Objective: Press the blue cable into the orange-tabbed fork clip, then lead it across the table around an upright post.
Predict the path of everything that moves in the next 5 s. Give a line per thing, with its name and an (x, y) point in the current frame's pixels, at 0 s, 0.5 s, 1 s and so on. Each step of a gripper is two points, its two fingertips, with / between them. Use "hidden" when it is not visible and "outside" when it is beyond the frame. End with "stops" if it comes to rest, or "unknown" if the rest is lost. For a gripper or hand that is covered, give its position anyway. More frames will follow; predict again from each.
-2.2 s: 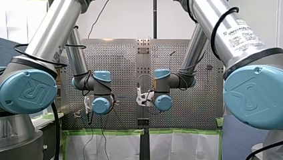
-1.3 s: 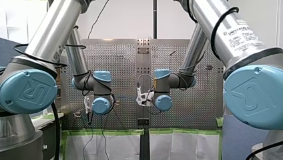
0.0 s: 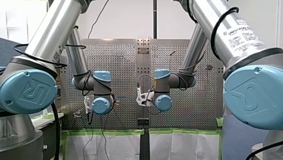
blue cable: (102, 124) (102, 124) (102, 124) (102, 124) (102, 124) (101, 124) (98, 124) (91, 123) (90, 120) (91, 122) (92, 124)
left gripper: (119, 100)/(119, 103) (119, 100)/(119, 103) (119, 100)/(119, 103) (119, 100)/(119, 103) (119, 100)/(119, 103) (119, 100)/(119, 103) (116, 99)/(116, 102) (109, 97)/(109, 100) (107, 94)/(107, 97) (106, 97)/(106, 100) (106, 100)/(106, 103)
right gripper: (157, 97)/(157, 99) (157, 97)/(157, 99) (157, 97)/(157, 99) (157, 97)/(157, 99) (156, 97)/(156, 99) (156, 96)/(156, 98) (153, 94)/(153, 97) (146, 92)/(146, 94) (145, 84)/(145, 86) (144, 89)/(144, 92) (142, 95)/(142, 97)

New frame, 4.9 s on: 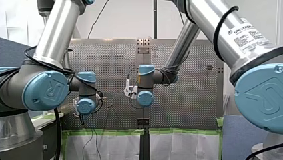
blue cable: (92, 124) (91, 126) (89, 130) (89, 132) (90, 133) (91, 133) (92, 132) stops
left gripper: (106, 99)/(106, 102) (104, 102)/(104, 105) (102, 108)/(102, 111) (104, 112)/(104, 115) (104, 115)/(104, 118) (105, 115)/(105, 118) (106, 113)/(106, 116) (105, 113)/(105, 115) (105, 115)/(105, 118) (105, 114)/(105, 117) (106, 111)/(106, 113)
right gripper: (142, 94)/(142, 96) (140, 99)/(140, 101) (139, 107)/(139, 109) (140, 114)/(140, 116) (141, 114)/(141, 116) (143, 110)/(143, 112) (146, 108)/(146, 111) (146, 107)/(146, 110) (147, 109)/(147, 111) stops

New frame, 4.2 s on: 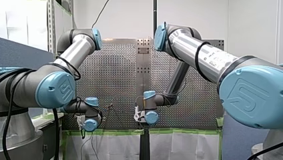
blue cable: (92, 133) (92, 131) (92, 130) (91, 128) (91, 128) (93, 128) (96, 127) (99, 127) (102, 127) stops
left gripper: (105, 117)/(105, 119) (106, 113)/(106, 116) (107, 109)/(107, 112) (107, 106)/(107, 108) (106, 107)/(106, 109) (104, 107)/(104, 110) (105, 107)/(105, 110) (107, 107)/(107, 110) (109, 107)/(109, 110) stops

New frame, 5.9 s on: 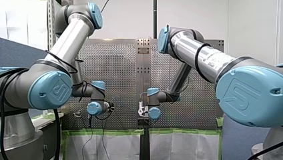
left gripper: (115, 107)/(115, 110) (117, 106)/(117, 109) (120, 106)/(120, 109) (122, 105)/(122, 108) (123, 105)/(123, 107) (124, 104)/(124, 107) (124, 105)/(124, 107) (124, 108)/(124, 111) stops

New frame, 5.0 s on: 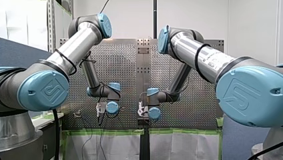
blue cable: (102, 127) (103, 126) (106, 122) (107, 116) (108, 109) (111, 103) (113, 98) (114, 93) (116, 91) (117, 90) (119, 90)
left gripper: (124, 107)/(124, 110) (125, 105)/(125, 107) (128, 97)/(128, 100) (131, 86)/(131, 89) (133, 74)/(133, 76) (135, 63)/(135, 65) (137, 55)/(137, 57) (140, 48)/(140, 51) (144, 44)/(144, 47) (148, 44)/(148, 46) (153, 44)/(153, 46)
right gripper: (150, 107)/(150, 110) (150, 105)/(150, 107) (149, 96)/(149, 98) (149, 85)/(149, 87) (150, 72)/(150, 75) (151, 59)/(151, 61) (153, 46)/(153, 48) (158, 36)/(158, 38) (163, 33)/(163, 35) (167, 34)/(167, 37) (172, 37)/(172, 39)

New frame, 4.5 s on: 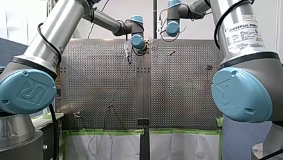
blue cable: (117, 90) (119, 90) (121, 90) (123, 90) (125, 91) (126, 90) (126, 90) (127, 90) (128, 90) (129, 90) (130, 89)
left gripper: (148, 44)/(148, 46) (153, 44)/(153, 46) (158, 44)/(158, 46) (160, 46)/(160, 48) (162, 51)/(162, 54) (162, 53)/(162, 55) (161, 54)/(161, 57) (161, 55)/(161, 58) stops
right gripper: (167, 34)/(167, 37) (172, 37)/(172, 39) (177, 39)/(177, 41) (180, 42)/(180, 45) (183, 45)/(183, 47) (185, 52)/(185, 54) (187, 58)/(187, 61) (189, 66)/(189, 68) (189, 72)/(189, 74) (189, 76)/(189, 79) (190, 82)/(190, 85)

